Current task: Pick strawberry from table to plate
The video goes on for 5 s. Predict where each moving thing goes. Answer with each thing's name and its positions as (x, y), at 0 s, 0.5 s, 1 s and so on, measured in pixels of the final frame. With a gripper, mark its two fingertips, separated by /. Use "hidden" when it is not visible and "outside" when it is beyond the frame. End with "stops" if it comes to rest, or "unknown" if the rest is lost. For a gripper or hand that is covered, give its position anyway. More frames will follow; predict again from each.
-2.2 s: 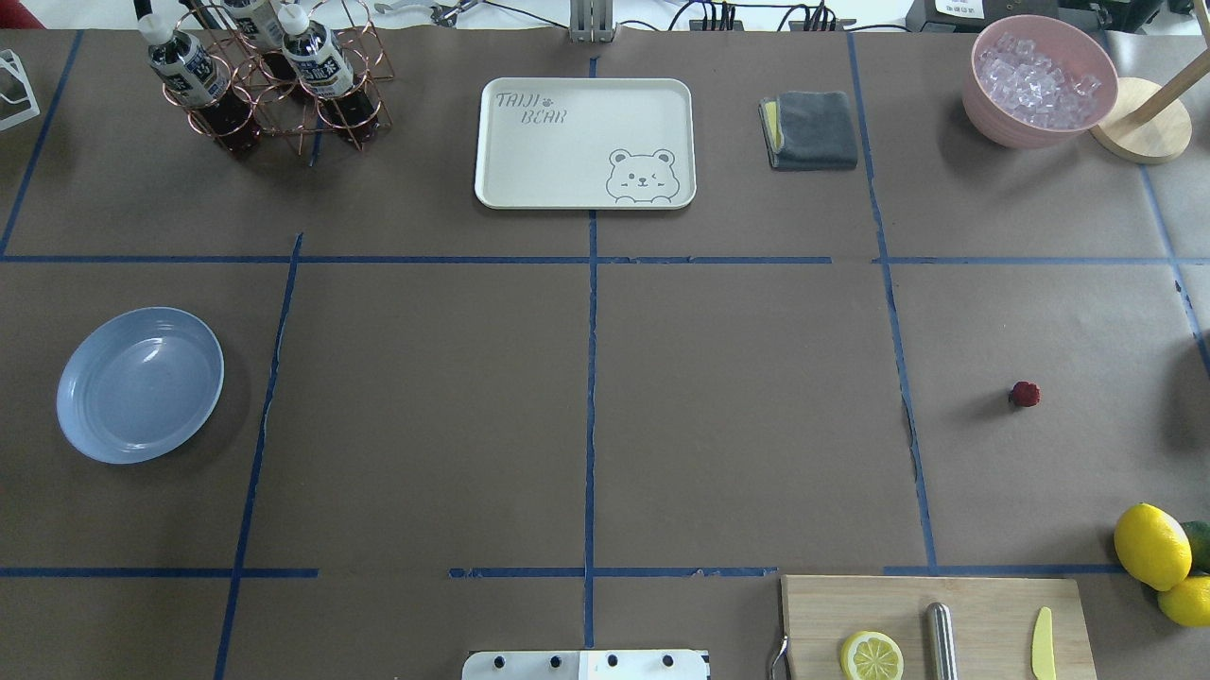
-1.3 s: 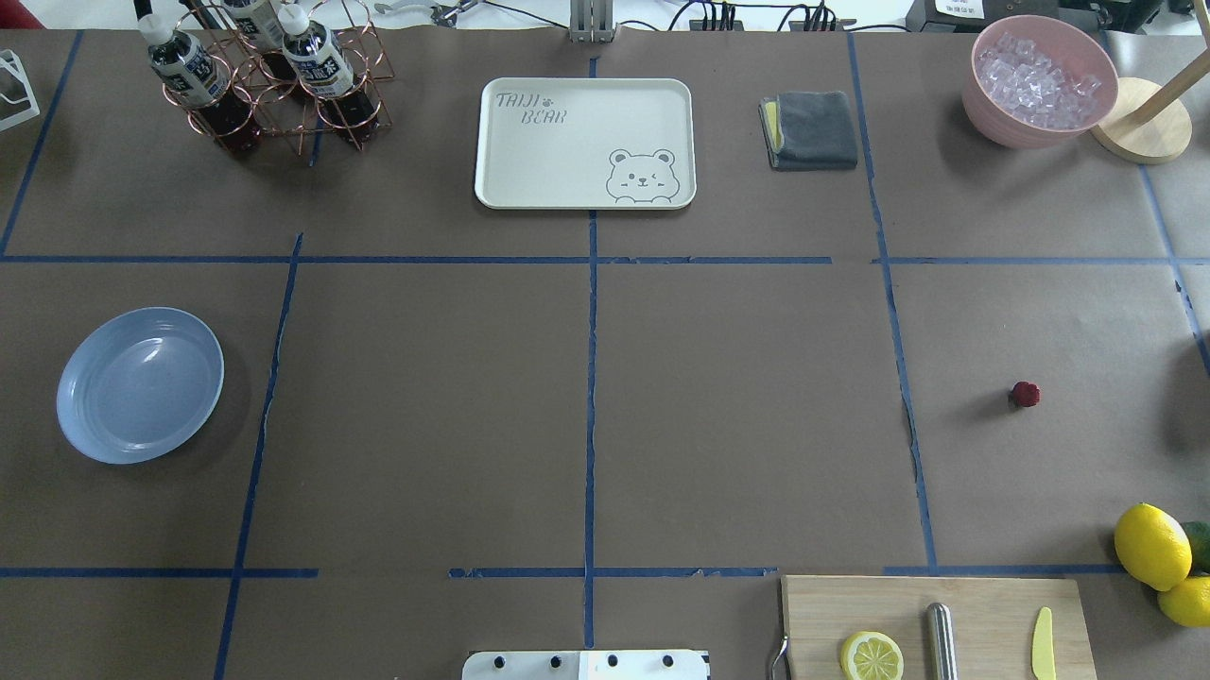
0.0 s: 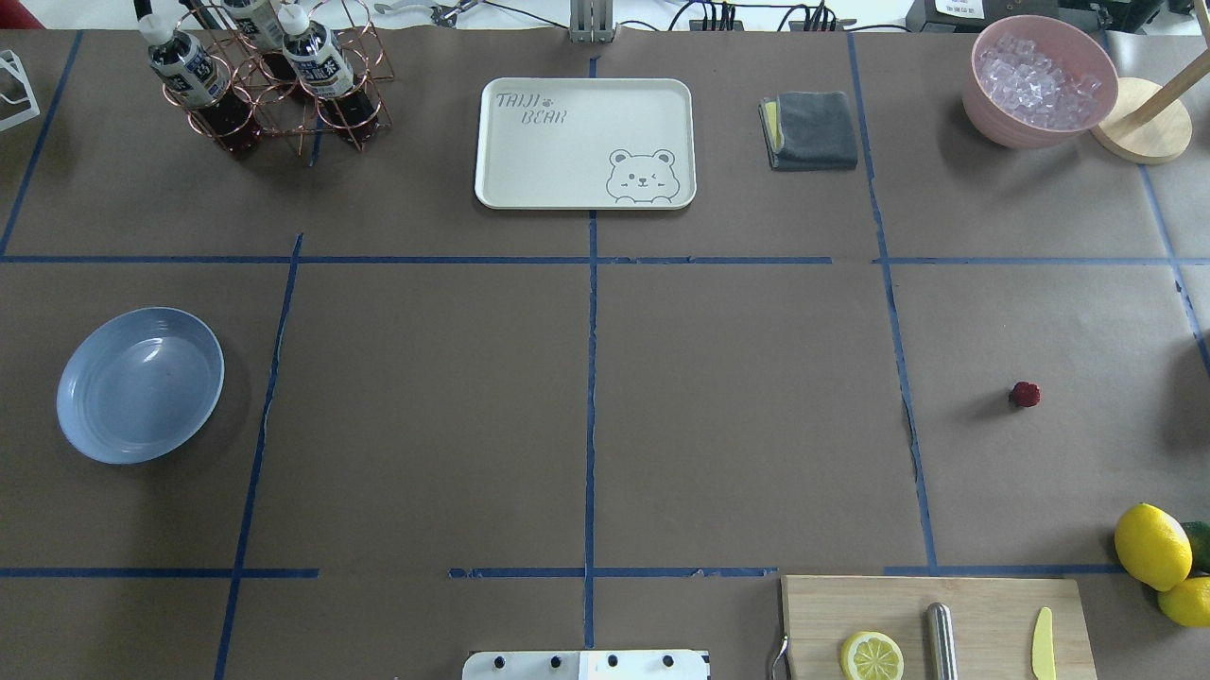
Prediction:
light blue plate: (140, 385) (140, 385) (140, 385) (147, 385) (178, 374) (295, 294) (390, 319) (485, 347) (580, 374) (589, 380) (590, 382)
left gripper: outside outside (53, 325)/(54, 329) (96, 365)/(91, 369) (113, 354)/(113, 357) (221, 281)/(221, 285) (319, 304)/(319, 309) (417, 330)/(417, 335) (514, 355)/(514, 361) (531, 362)/(524, 365) (453, 301)/(446, 306)

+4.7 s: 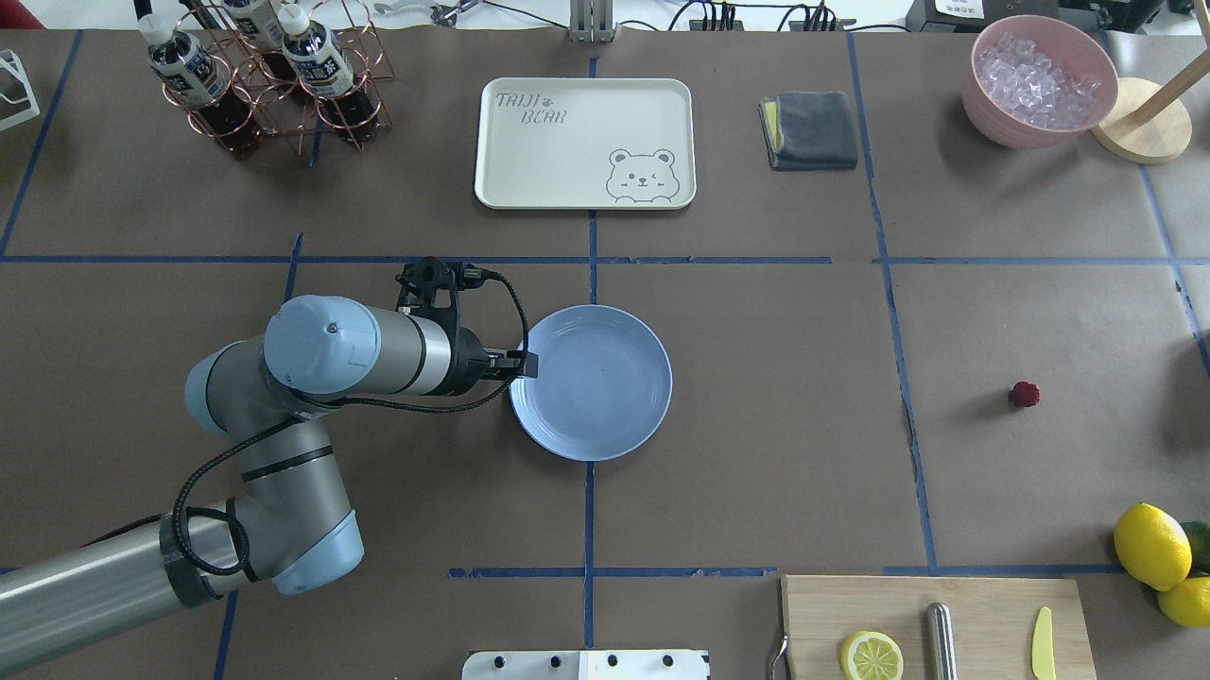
left gripper: (535, 365)/(526, 366) (379, 244)/(374, 251) outside outside outside outside outside outside outside outside outside
right gripper: outside (1201, 212)/(1208, 221) (1176, 221)/(1184, 230) (1135, 237)/(1145, 244) (1087, 281)/(1099, 287) (1034, 355)/(1048, 360) (1006, 382)/(1022, 387) (1001, 394)/(1016, 399) (926, 384)/(941, 388) (755, 360)/(771, 365) (619, 347)/(636, 352)

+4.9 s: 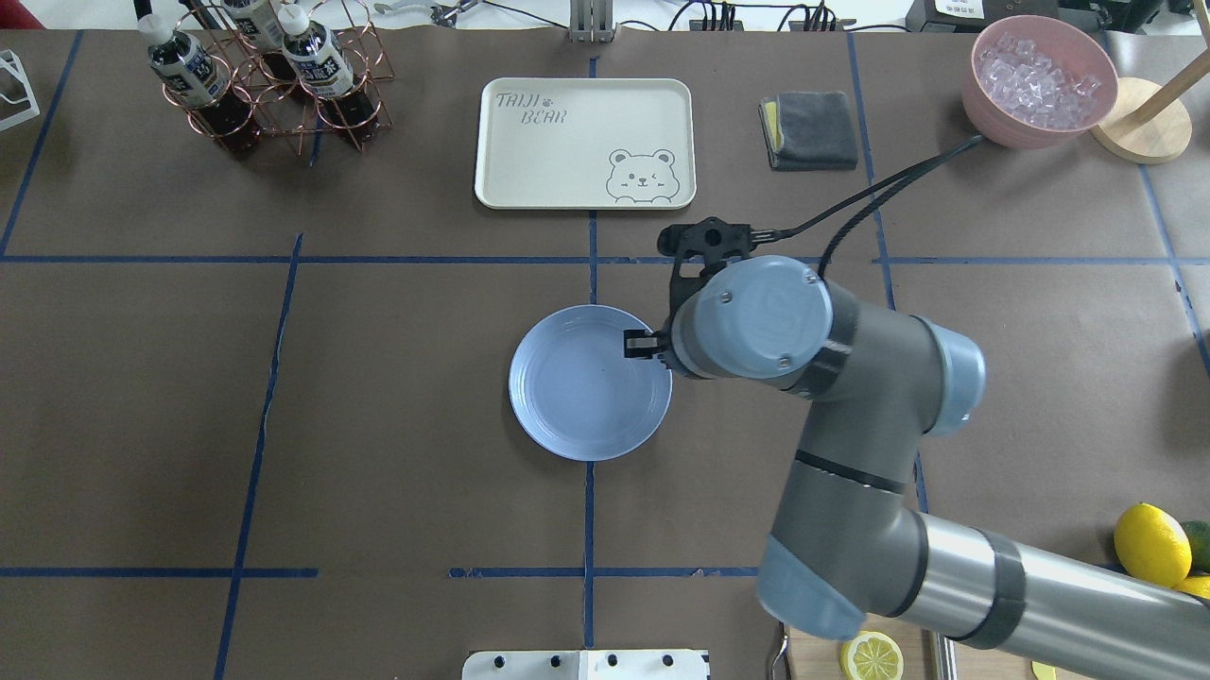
right gripper: (626, 342)/(643, 348) (596, 362)/(615, 366) (577, 381)/(597, 383) (568, 375)/(594, 377) (556, 316)/(573, 322) (794, 229)/(807, 239) (930, 179)/(942, 191) outside outside outside outside

